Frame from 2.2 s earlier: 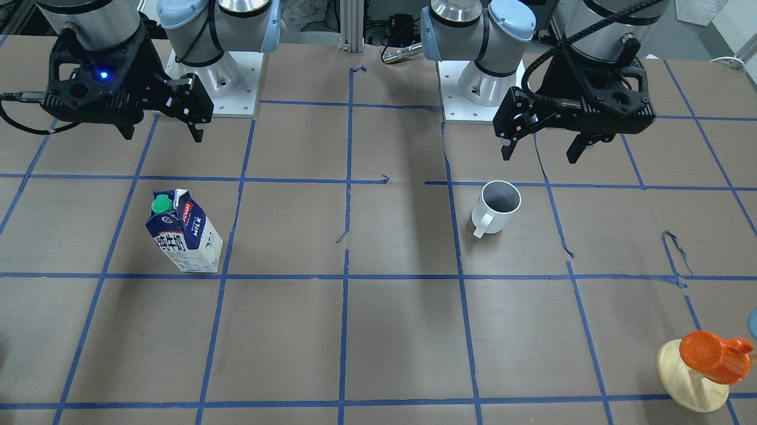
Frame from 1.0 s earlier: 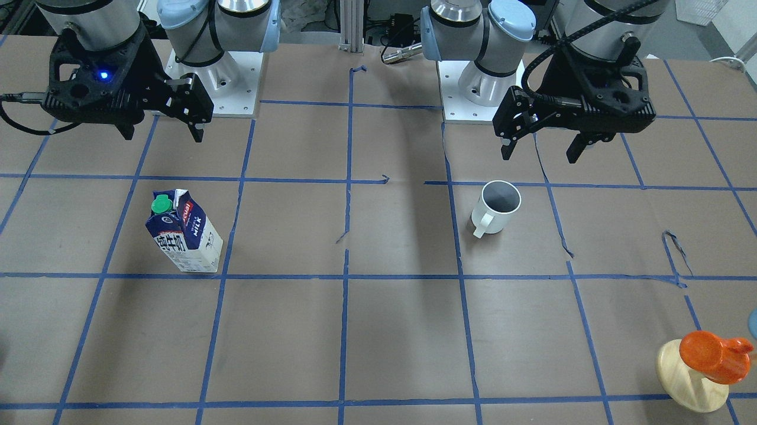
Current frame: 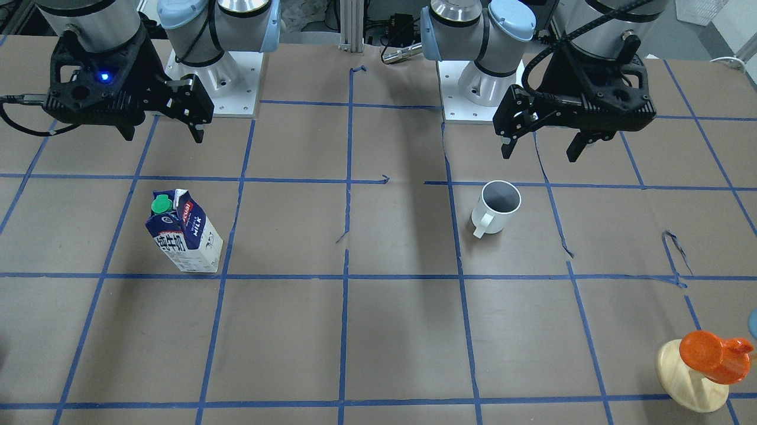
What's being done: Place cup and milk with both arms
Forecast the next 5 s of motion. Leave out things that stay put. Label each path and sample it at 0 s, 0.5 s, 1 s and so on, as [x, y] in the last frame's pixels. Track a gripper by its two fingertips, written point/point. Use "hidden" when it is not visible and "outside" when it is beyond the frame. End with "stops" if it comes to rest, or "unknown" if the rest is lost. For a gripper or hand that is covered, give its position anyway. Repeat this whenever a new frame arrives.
robot's left gripper: [568, 158]/[509, 156] [569, 158]/[509, 156] [569, 158]/[509, 156] [569, 158]/[510, 156] [569, 158]/[509, 156] [568, 158]/[509, 156] [571, 164]/[518, 162] [564, 191]/[519, 190] [540, 204]/[501, 202] [526, 212]/[501, 211] [510, 220]/[508, 220]

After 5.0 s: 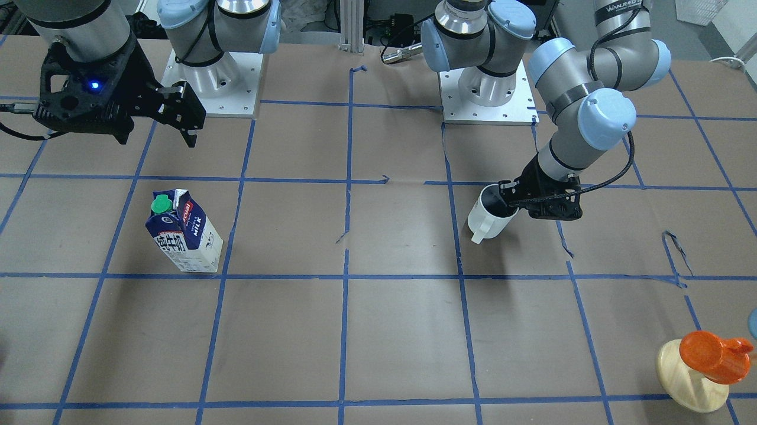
white mug: [491, 212] [451, 233] [411, 253] [370, 252] [349, 252] stops
blue and white milk carton: [186, 233] [186, 233] [186, 233] [186, 233] [186, 233] [186, 233] [186, 233] [185, 238] [192, 245] [250, 253] [288, 257]
robot's left gripper: [509, 219]/[507, 219] [507, 226]/[505, 226] [437, 252]/[435, 252] [373, 252]/[371, 253] [367, 257]/[365, 257] [370, 259]/[361, 260] [410, 255]/[362, 254] [496, 223]/[442, 217] [559, 183]/[500, 176] [574, 174]/[514, 169] [577, 170]/[517, 165]
robot's right gripper: [184, 146]/[118, 142] [183, 146]/[117, 143] [184, 147]/[118, 143] [183, 171]/[118, 169] [170, 213]/[109, 211] [172, 223]/[116, 221] [184, 223]/[133, 222] [178, 223]/[148, 222] [175, 233]/[148, 233] [243, 247]/[215, 247] [299, 239]/[274, 238]

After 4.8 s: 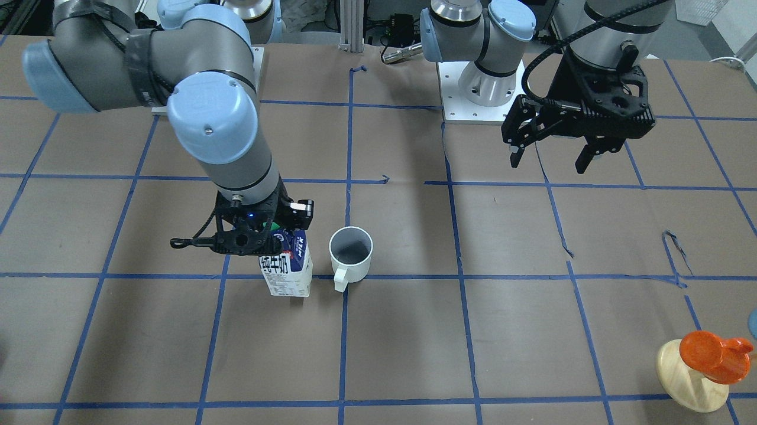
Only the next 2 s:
blue and white milk carton: [286, 259] [292, 255] [297, 252] stops
robot's right gripper: [285, 241]/[259, 240] [306, 237]/[278, 236] [309, 226]/[255, 224] [287, 177]/[226, 173] [250, 150]/[187, 144]

